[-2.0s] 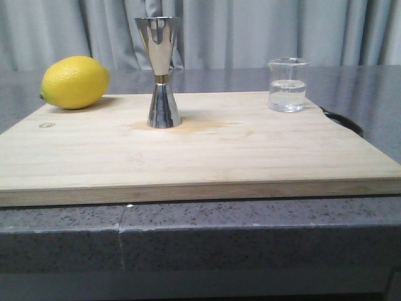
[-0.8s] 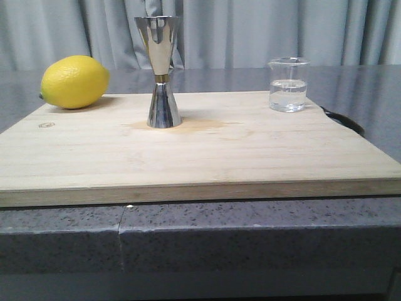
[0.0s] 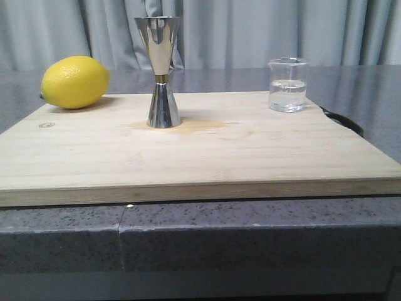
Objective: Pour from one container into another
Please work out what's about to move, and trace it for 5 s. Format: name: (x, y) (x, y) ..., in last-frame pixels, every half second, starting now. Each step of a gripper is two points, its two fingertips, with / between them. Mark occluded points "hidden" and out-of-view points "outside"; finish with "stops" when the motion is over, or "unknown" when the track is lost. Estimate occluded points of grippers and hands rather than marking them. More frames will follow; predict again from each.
steel double-cone jigger: (161, 73) (161, 73) (161, 73) (161, 73) (161, 73) (161, 73) (161, 73) (161, 73) (161, 73) (161, 72) (164, 55)
robot's left gripper: outside outside outside outside outside (45, 30)/(77, 17) (92, 28)/(108, 25) (128, 43)/(138, 41) (171, 52)/(182, 54) (181, 52)/(187, 54) (184, 43)/(189, 43)

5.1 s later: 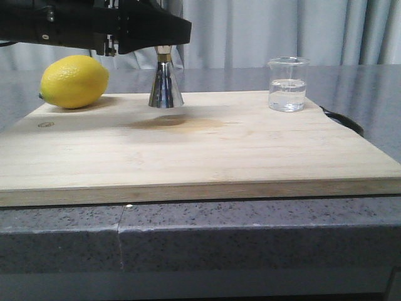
small clear glass beaker: (288, 85) (288, 85) (288, 85) (288, 85) (285, 85) (281, 60) (280, 0) hidden hidden hidden hidden
robot's right gripper: outside outside (262, 34)/(310, 29) (254, 75)/(298, 69) (259, 83)/(290, 79) (265, 68)/(292, 65) outside outside outside outside outside

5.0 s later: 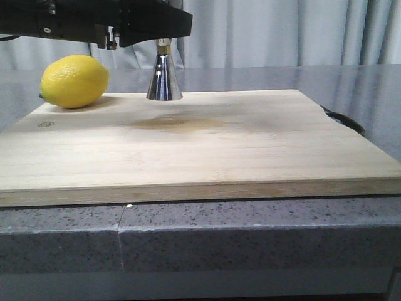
small clear glass beaker: hidden hidden hidden hidden hidden hidden hidden (312, 11) (303, 34) (292, 62) (283, 82)
robot's right gripper: outside outside outside outside outside outside outside outside (290, 40)/(320, 36) (271, 72)/(299, 69) (264, 82)/(290, 77)

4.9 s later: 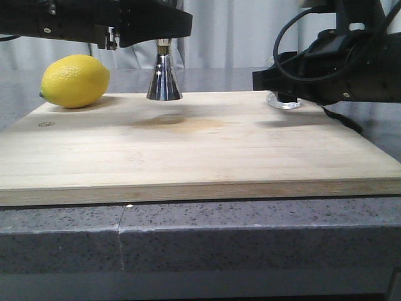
steel double-cone jigger: (164, 44) (164, 44) (164, 44) (164, 44) (164, 44) (164, 44) (160, 64) (159, 71) (159, 71) (156, 73) (155, 73)
robot's left gripper: (186, 26)/(191, 25) (186, 26)/(191, 25) (186, 26)/(191, 25) (186, 26)/(191, 25) (186, 26)/(191, 25) (186, 26)/(191, 25) (182, 53)/(187, 55) (182, 53)/(187, 56) (182, 53)/(187, 56) (182, 52)/(188, 56) (169, 55)/(180, 60)
robot's right gripper: (265, 82)/(292, 78) (256, 83)/(288, 79) (267, 93)/(311, 87) (344, 89)/(395, 79) outside outside stops

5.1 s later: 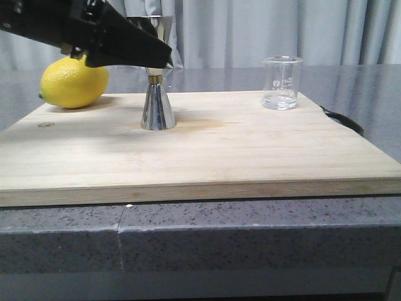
robot's left gripper: (156, 46)/(167, 54) outside outside stops

